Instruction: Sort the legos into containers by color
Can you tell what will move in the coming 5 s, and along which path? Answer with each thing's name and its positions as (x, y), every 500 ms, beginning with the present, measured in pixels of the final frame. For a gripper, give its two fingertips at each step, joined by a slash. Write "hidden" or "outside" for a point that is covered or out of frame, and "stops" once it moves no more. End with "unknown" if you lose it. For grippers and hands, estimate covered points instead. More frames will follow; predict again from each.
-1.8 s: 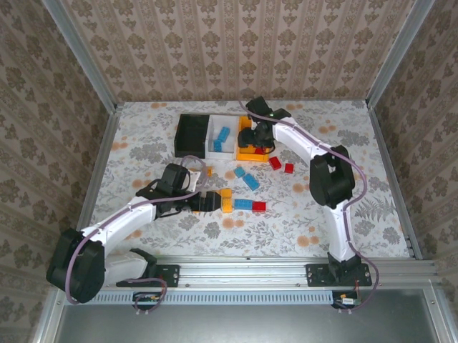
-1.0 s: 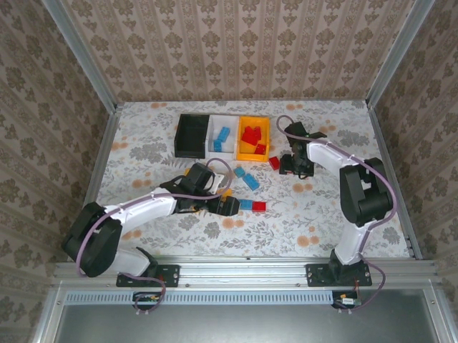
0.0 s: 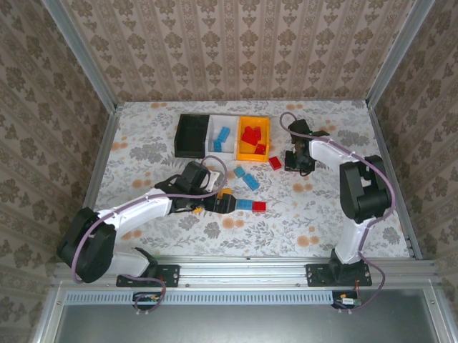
red brick: (259, 207) (259, 207) (259, 207) (259, 207) (259, 207) hidden hidden hidden (249, 148) stops
robot's left gripper: (214, 201)/(233, 205) (200, 197)/(220, 197) (193, 199)/(212, 197) (195, 198)/(214, 197) (194, 200)/(213, 198) (194, 200)/(213, 198) (194, 200)/(213, 198) (195, 201)/(214, 199) (194, 202)/(213, 200) (200, 205)/(218, 203) (200, 205)/(219, 203)
robot's right gripper: (290, 169)/(298, 170) (257, 143)/(266, 143) (250, 143)/(265, 144) (264, 195)/(282, 189) (252, 212)/(267, 204) (252, 218)/(262, 213) (258, 213)/(264, 209) (253, 161)/(260, 160) (250, 147)/(265, 147) (277, 171)/(293, 170) (272, 170)/(285, 168)

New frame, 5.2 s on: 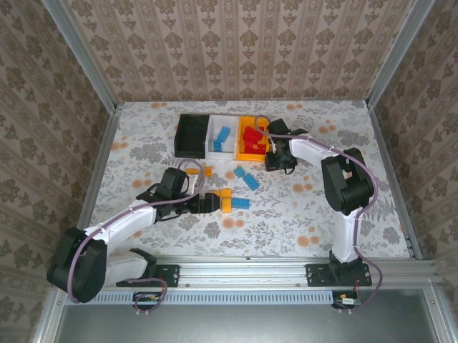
long blue brick: (250, 182) (250, 182) (250, 182) (250, 182) (250, 182) (250, 182) (250, 182) (250, 182) (255, 182) (231, 144) (219, 144)
robot's left gripper: (200, 205)/(219, 204) (200, 205)/(219, 204) (198, 204)/(217, 203) (187, 196)/(207, 194) (175, 203)/(194, 197) (183, 209)/(202, 205) (184, 206)/(204, 202) (179, 207)/(199, 201) stops
robot's right gripper: (271, 168)/(283, 166) (275, 166)/(282, 165) (281, 169)/(288, 168) (262, 142)/(268, 142) (255, 138)/(269, 139) (262, 170)/(276, 170) (246, 183)/(261, 178) (248, 184)/(256, 181) (253, 182)/(260, 180) (229, 143)/(235, 144) (216, 140)/(228, 143)

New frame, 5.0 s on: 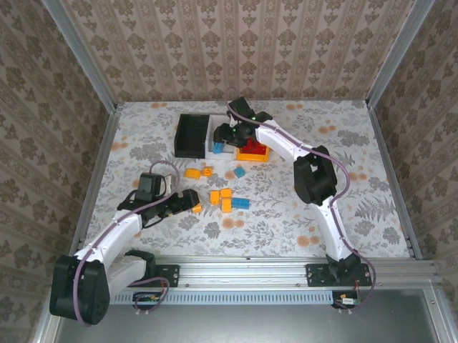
robot's left gripper: (178, 206)/(197, 199) (179, 207)/(197, 200) (197, 180)/(203, 177) (215, 156)/(216, 155) (214, 153)/(215, 153) (215, 152)/(216, 151) (214, 155)/(219, 154) (190, 159)/(201, 155) (177, 175)/(188, 170) (172, 178)/(183, 172) (172, 179)/(183, 173)
robot's right gripper: (217, 140)/(228, 143) (227, 147)/(240, 149) (256, 192)/(270, 192) (257, 189)/(270, 189) (258, 190)/(271, 190) (258, 191)/(272, 191) (247, 192)/(264, 190) (234, 178)/(249, 173) (236, 175)/(246, 171) (240, 175)/(247, 172) (221, 138)/(229, 137)

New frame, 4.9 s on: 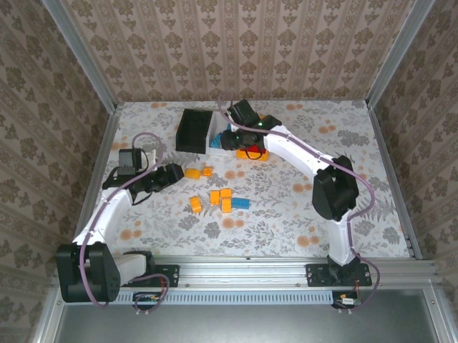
yellow brick: (195, 204) (195, 204) (195, 204) hidden (195, 204) (192, 202) hidden hidden (190, 128) (191, 131) (194, 136)
robot's left gripper: (172, 179)/(183, 173) (171, 178)/(181, 171) (176, 188)/(190, 182) (185, 208)/(203, 207) (187, 209)/(202, 209) (190, 205)/(197, 205) (179, 181)/(186, 180) (181, 135)/(187, 134) (187, 130)/(193, 130) (186, 131)/(197, 131) (183, 134)/(197, 134)
robot's right gripper: (225, 143)/(233, 142) (220, 136)/(234, 135) (236, 151)/(252, 150) (253, 184)/(270, 183) (254, 185)/(270, 185) (252, 185)/(268, 184) (251, 186)/(267, 185) (251, 190)/(267, 190) (252, 203)/(268, 202) (250, 207)/(266, 205) (248, 207)/(265, 205)

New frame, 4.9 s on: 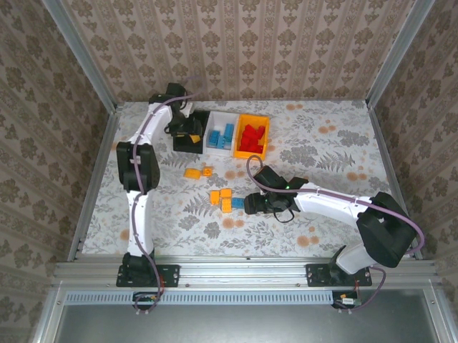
robot's left gripper: (184, 135)/(197, 134) (174, 135)/(191, 134) (163, 162)/(182, 161) (161, 174)/(182, 171) (159, 176)/(181, 171) (158, 177)/(180, 172) (158, 178)/(181, 173) (158, 178)/(181, 173) (158, 180)/(180, 175) (155, 184)/(178, 180) (155, 186)/(178, 181)
robot's right gripper: (249, 207)/(266, 206) (244, 200)/(262, 198) (239, 203)/(255, 196) (237, 208)/(249, 195) (237, 210)/(247, 196) (239, 208)/(247, 196) (242, 203)/(247, 196) (248, 202)/(253, 197) (259, 197)/(265, 193) (262, 188)/(268, 185) (278, 172)/(285, 172)

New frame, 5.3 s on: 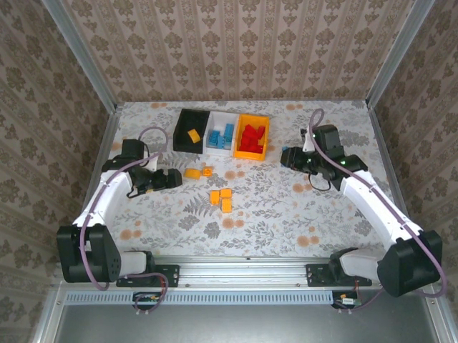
long blue brick: (286, 156) (273, 126) (244, 118) (213, 136) stops
yellow brick: (226, 205) (226, 205) (226, 205) (226, 205) (226, 205) (226, 205) (226, 205) (226, 205) (226, 205) (228, 199) (234, 184)
robot's left gripper: (156, 187)/(179, 182) (165, 188)/(188, 186) (166, 188)/(189, 187) (167, 188)/(189, 186) (168, 188)/(190, 187) (167, 188)/(190, 187) (167, 186)/(189, 185) (162, 182)/(186, 182) stops
robot's right gripper: (282, 158)/(289, 159) (275, 124)/(280, 128) (237, 105)/(242, 109) (211, 124)/(216, 127) (210, 125)/(218, 131) (209, 125)/(218, 132) (220, 141)/(233, 145) (225, 204)/(242, 200) (222, 208)/(236, 203) (224, 206)/(232, 203) (234, 191)/(240, 191)

